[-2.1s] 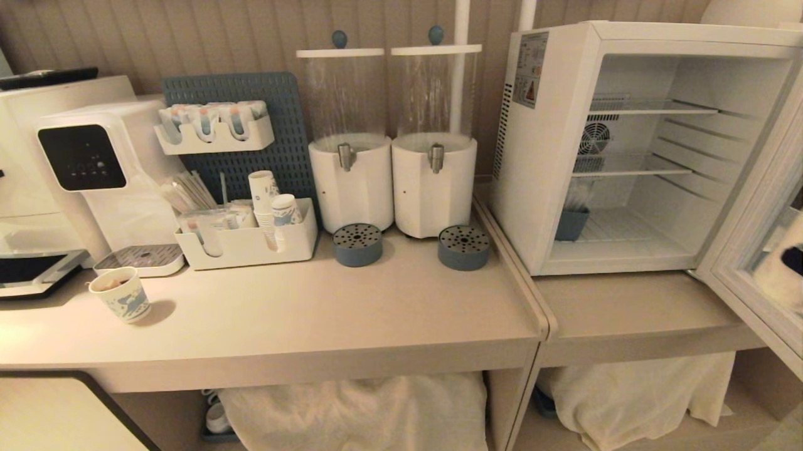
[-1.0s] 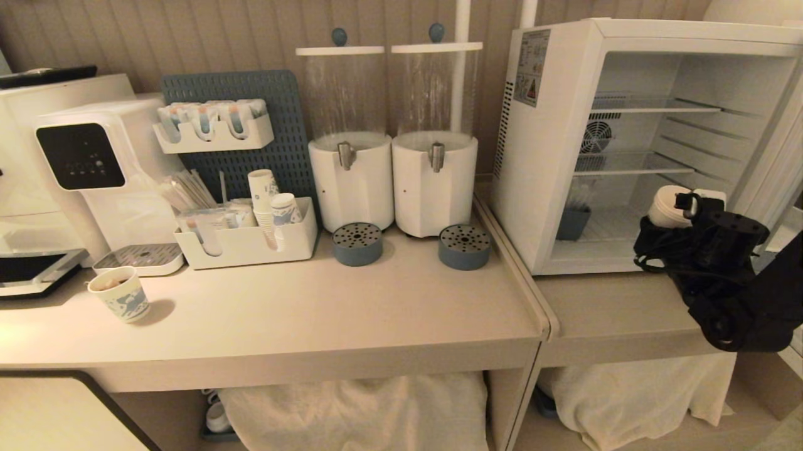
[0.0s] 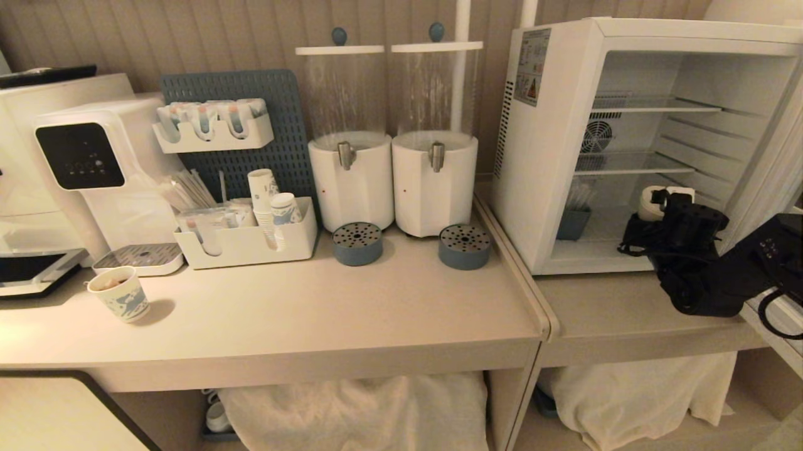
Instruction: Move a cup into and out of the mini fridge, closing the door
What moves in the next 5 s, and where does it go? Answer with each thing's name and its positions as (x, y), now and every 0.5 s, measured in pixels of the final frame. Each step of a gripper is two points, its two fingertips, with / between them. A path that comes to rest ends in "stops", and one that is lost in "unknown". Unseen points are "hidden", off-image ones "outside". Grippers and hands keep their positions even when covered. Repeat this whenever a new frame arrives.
white paper cup with blue print: (655, 218) (647, 213) (643, 211) stops
robot's right gripper: (635, 223)/(662, 226) (627, 221)/(653, 224) (621, 222)/(647, 224) (617, 234)/(641, 237) (614, 237)/(638, 239) (611, 238)/(634, 240) (610, 241)/(633, 243) (610, 244)/(634, 246) (607, 246)/(646, 250) (608, 254)/(655, 258) (630, 249)/(677, 253)

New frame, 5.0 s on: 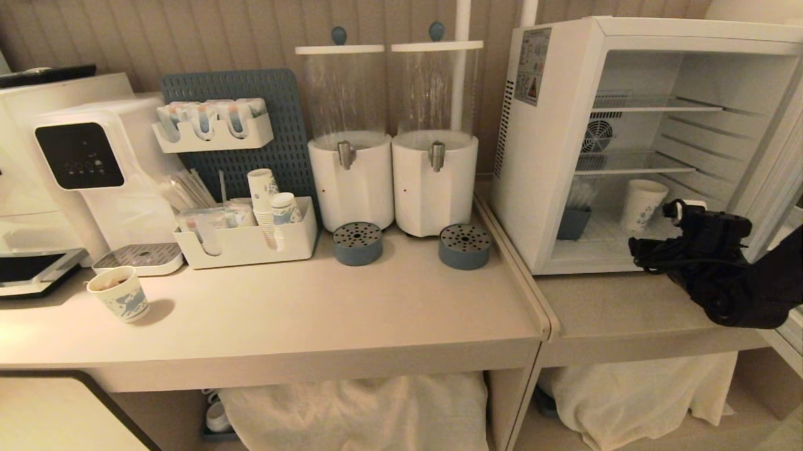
white paper cup with blue print: (641, 205) (641, 205) (640, 205) (640, 205) (639, 204) (617, 193) (586, 189) (540, 189) (492, 190) (467, 190) (450, 190)
white-framed glass mini fridge door: (784, 220) (784, 220) (784, 220) (784, 220) (783, 219) (767, 207) (744, 200) (704, 196) (654, 195) (622, 195) (597, 195)
robot's right gripper: (630, 249)/(677, 253) (703, 239)/(704, 239) outside outside outside outside outside outside outside outside outside

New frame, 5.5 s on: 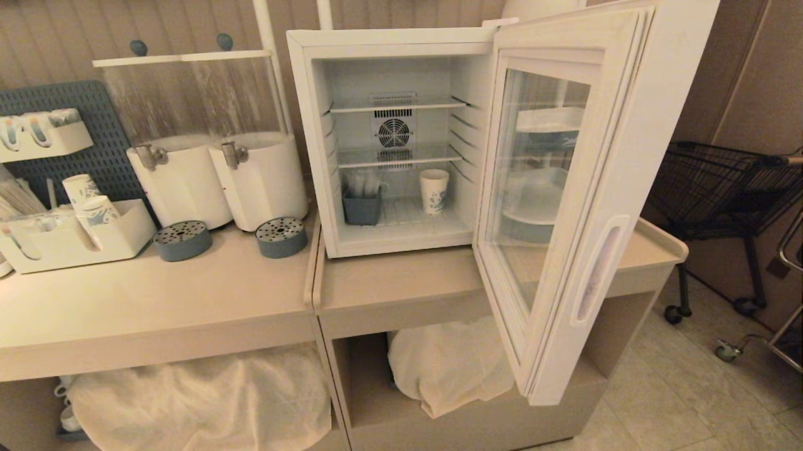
white-framed glass mini fridge door: (575, 194) (577, 194) (578, 194) (570, 194) (522, 190) (447, 177) (412, 162) (408, 152) stops
robot's right gripper: outside (767, 217)/(768, 217) (645, 207)/(645, 208) (608, 205)/(608, 206) (545, 160)/(545, 162) (445, 128)/(446, 129) (435, 164)/(437, 164) (438, 189)/(439, 189) (458, 193)/(459, 193) (650, 91)/(652, 92) outside

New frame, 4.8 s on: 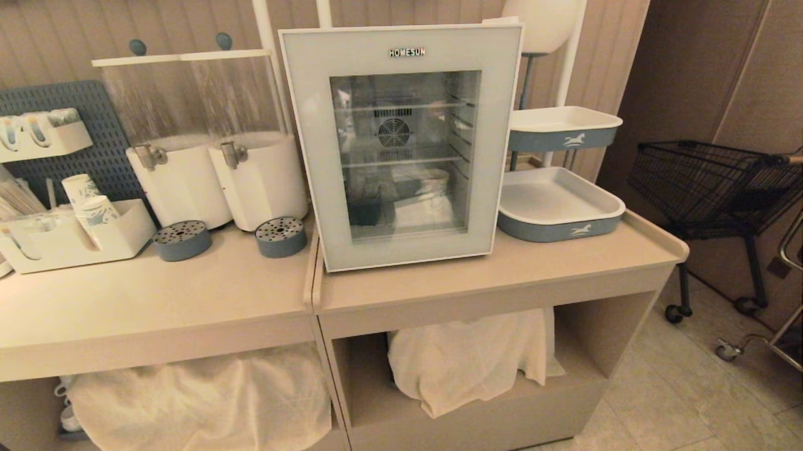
white paper cup with blue print: (434, 190) (434, 190) (434, 190) (434, 190) (437, 191) (440, 192) (456, 192) (489, 192) (486, 192) (490, 192) (475, 193)
white-framed glass mini fridge door: (405, 149) (405, 149) (405, 149) (405, 149) (408, 149) (411, 148) (430, 147) (473, 147) (469, 147) (472, 147) (451, 147)

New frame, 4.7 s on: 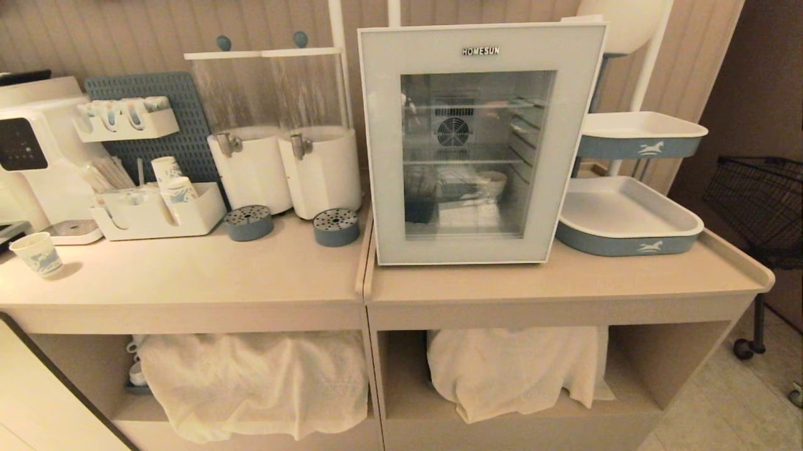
white paper cup with blue print: (492, 192) (466, 194) (475, 202) stops
white-framed glass mini fridge door: (474, 147) (439, 148) (447, 154) stops
robot's left gripper: outside outside outside outside outside outside outside (204, 148)/(204, 148) (264, 193)/(263, 197) (311, 211)/(317, 229) (318, 210)/(326, 231)

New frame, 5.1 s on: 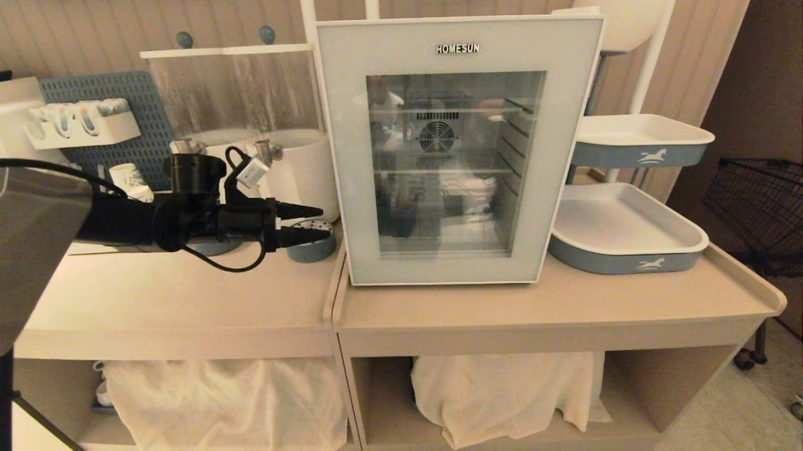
white-framed glass mini fridge door: (452, 157) (452, 157) (452, 157) (452, 156) (454, 155) (459, 164) (470, 179) (604, 217) (682, 213) (680, 198) (678, 190)
robot's left gripper: (319, 208)/(327, 230) (331, 195)/(340, 223) (340, 193)/(350, 223) (345, 201)/(355, 226) (354, 188)/(364, 212) (357, 182)/(364, 210) (384, 218)/(385, 268) (461, 369)/outside (297, 273)/(341, 338) (91, 260)/(95, 260) outside

